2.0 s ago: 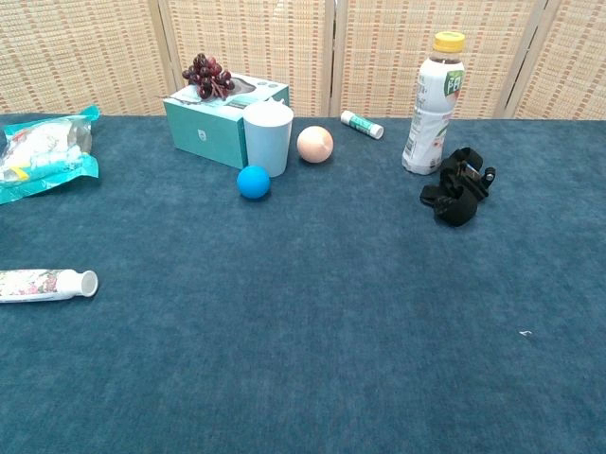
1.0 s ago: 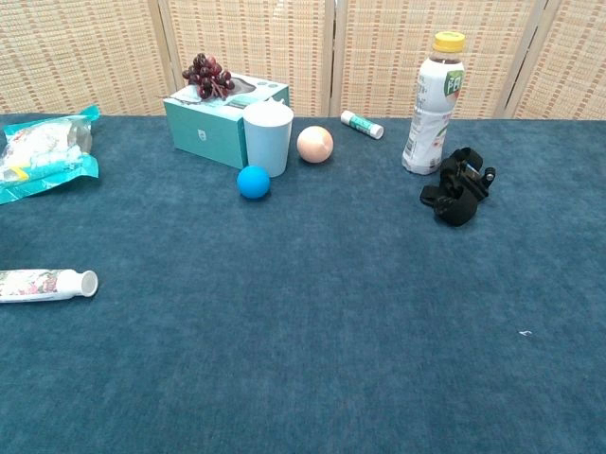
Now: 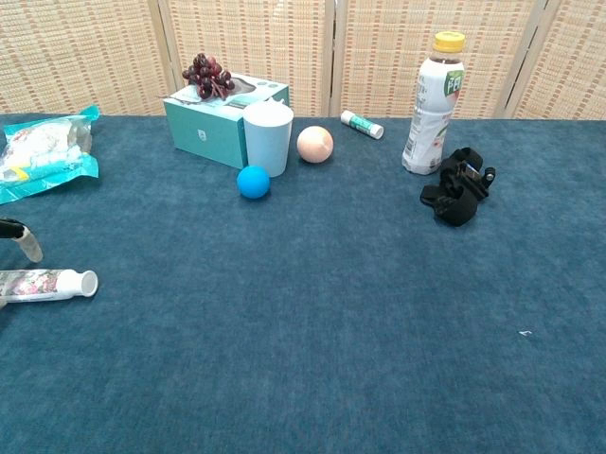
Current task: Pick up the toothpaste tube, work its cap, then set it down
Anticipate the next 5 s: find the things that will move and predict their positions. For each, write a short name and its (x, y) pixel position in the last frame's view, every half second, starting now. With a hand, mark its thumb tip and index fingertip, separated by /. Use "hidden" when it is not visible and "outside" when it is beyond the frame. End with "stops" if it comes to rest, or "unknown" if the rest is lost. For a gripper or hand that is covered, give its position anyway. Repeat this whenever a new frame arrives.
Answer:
floral toothpaste tube: (26, 286) (25, 287) (23, 289) (27, 276) (41, 241) (70, 202) (112, 169) (145, 162) (154, 161) (165, 162) (169, 160)
left robot hand: (5, 302)/(39, 260) (12, 308)/(38, 271) (13, 307)/(35, 274) (24, 291)/(35, 261) (42, 252)/(46, 226) (70, 213)/(77, 185) (110, 182)/(119, 150) (143, 175)/(151, 144) (155, 174)/(163, 143) (167, 176)/(173, 144) (173, 172)/(179, 140)
right robot hand: outside outside outside outside outside outside (522, 63)/(440, 65) (371, 110)/(328, 91) (314, 143)/(290, 131) (282, 144)/(263, 130) (262, 146)/(246, 133)

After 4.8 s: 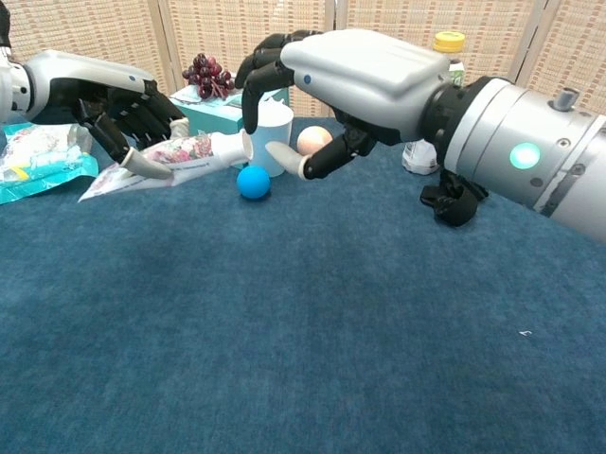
floral toothpaste tube: (170, 162) (167, 156) (163, 151) (159, 146) (152, 141) (152, 139) (150, 135) (145, 138) (141, 186) (140, 208) (148, 231)
left robot hand: (172, 175)/(178, 143) (173, 168)/(180, 136) (173, 162)/(180, 132) (172, 156)/(177, 127) (168, 150)/(173, 122) (167, 149)/(172, 119) (168, 145)/(173, 114) (162, 148)/(168, 117) (158, 196)/(165, 168) (155, 216)/(159, 191) (140, 231)/(151, 213)
right robot hand: (267, 145)/(250, 131) (256, 147)/(240, 136) (255, 149)/(241, 140) (262, 152)/(248, 143) (274, 157)/(259, 149) (276, 161)/(263, 154) (273, 160)/(260, 153) (273, 153)/(259, 148) (363, 88)/(341, 81) (496, 64)/(467, 58) (541, 57)/(508, 50)

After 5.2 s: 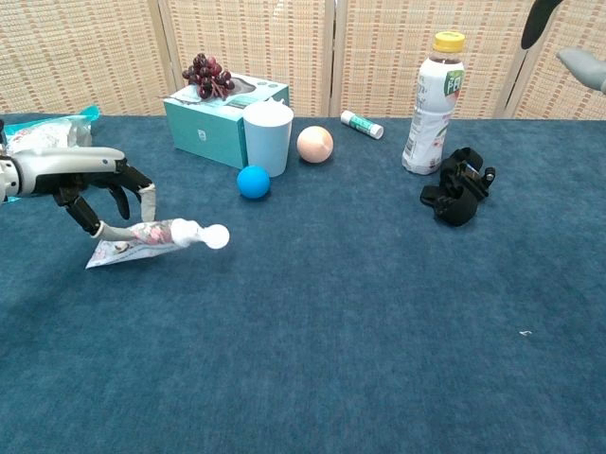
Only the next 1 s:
floral toothpaste tube: (151, 240) (163, 244) (163, 244)
left robot hand: (134, 236)/(148, 221) (109, 177)/(149, 165) outside
right robot hand: (559, 54)/(525, 47) (604, 45)/(580, 33) outside

